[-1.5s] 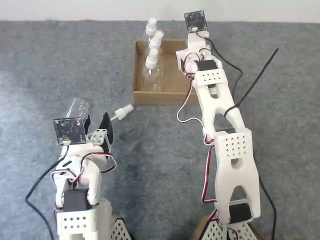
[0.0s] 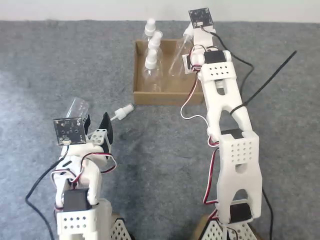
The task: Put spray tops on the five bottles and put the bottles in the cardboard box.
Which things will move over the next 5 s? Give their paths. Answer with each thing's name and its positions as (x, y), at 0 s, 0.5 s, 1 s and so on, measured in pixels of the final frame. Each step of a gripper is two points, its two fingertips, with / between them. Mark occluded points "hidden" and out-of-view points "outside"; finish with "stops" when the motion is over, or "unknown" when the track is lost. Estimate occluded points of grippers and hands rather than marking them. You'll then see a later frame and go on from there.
right gripper: (190, 56)/(206, 53) (185, 57)/(201, 53) (179, 57)/(197, 54) (175, 58)/(193, 54) (175, 59)/(193, 55) (175, 60)/(193, 56) (175, 62)/(194, 58) (175, 62)/(193, 58) (175, 61)/(193, 57) (174, 61)/(192, 58) (173, 62)/(190, 59)

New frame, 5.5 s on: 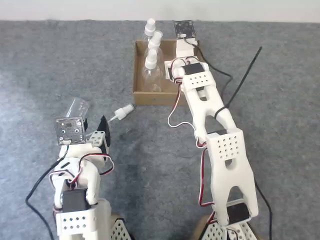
clear bottle with white spray top: hidden (186, 47) (189, 37) (191, 27) (183, 25) (158, 33) (154, 53) (188, 69) (209, 81) (210, 92) (197, 90)
right gripper: (174, 61)/(190, 59) (180, 58)/(195, 56) (182, 49)/(200, 46) (185, 40)/(204, 35) (176, 44)/(198, 36) (152, 67)/(177, 52) (146, 89)/(175, 70) (170, 104)/(203, 81) (186, 116)/(220, 89) (193, 122)/(225, 103) (177, 109)/(209, 95)

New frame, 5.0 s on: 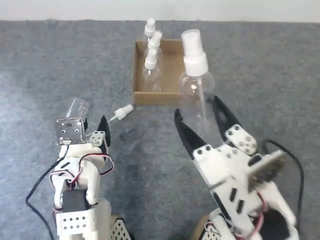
clear bottle with white spray top: (197, 90) (168, 98) (137, 126) (133, 134) (135, 133) (140, 135) (146, 135) (150, 134) stops
left gripper: (86, 118)/(103, 116) (83, 118)/(100, 115) (68, 116)/(84, 109) (65, 105)/(82, 96) (89, 99)/(108, 95) (106, 99)/(126, 98) (113, 102)/(133, 102) (117, 104)/(135, 105) (118, 106)/(136, 107) (118, 109)/(137, 110) (119, 111)/(137, 112)
right gripper: (177, 109)/(209, 95) (155, 117)/(181, 100) (131, 144)/(150, 124) (128, 152)/(145, 131) (130, 151)/(149, 130) (132, 150)/(153, 131) (135, 148)/(157, 130) (137, 146)/(162, 128) (138, 144)/(162, 128) stops

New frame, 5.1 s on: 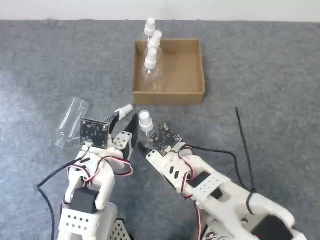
clear bottle with white spray top: (148, 133) (148, 131) (148, 129) (151, 126) (157, 122) (162, 120) (160, 124) stops
right gripper: (138, 143)/(160, 128) (138, 141)/(159, 126) (139, 139)/(159, 124) (141, 136)/(163, 120) (144, 133)/(170, 114) (146, 132)/(178, 112) (146, 132)/(178, 112) (145, 129)/(177, 108) (144, 127)/(176, 105) (143, 125)/(176, 103) (143, 125)/(176, 102)

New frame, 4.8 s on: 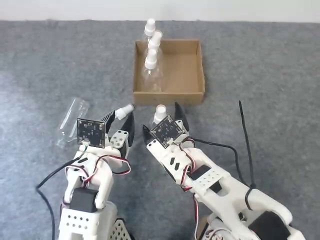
clear bottle with white spray top: (159, 125) (160, 125) (160, 125) (160, 125) (159, 125) (159, 125) (158, 125) (158, 125) (158, 126) (167, 114) (176, 101)
right gripper: (143, 125)/(176, 102) (144, 125)/(176, 102) (146, 127)/(179, 104) (147, 129)/(179, 107) (148, 131)/(180, 108) (147, 129)/(178, 107) (145, 126)/(171, 106) (146, 130)/(173, 109) (146, 130)/(165, 113) (154, 116)/(175, 101) (161, 102)/(185, 89)

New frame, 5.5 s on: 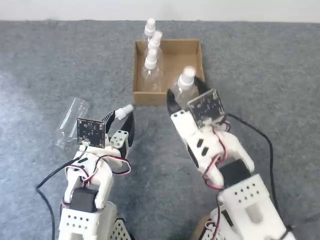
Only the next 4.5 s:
clear bottle with white spray top: (185, 89) (181, 65) (182, 49) (186, 45) (192, 44) (195, 44) (194, 43) stops
right gripper: (169, 89)/(194, 76) (167, 66)/(192, 57) (170, 51)/(193, 44) (174, 45)/(196, 40) (180, 42)/(202, 38) (183, 40)/(205, 38) (181, 42)/(204, 39) (180, 44)/(203, 40) (180, 46)/(207, 40) (181, 49)/(212, 43)

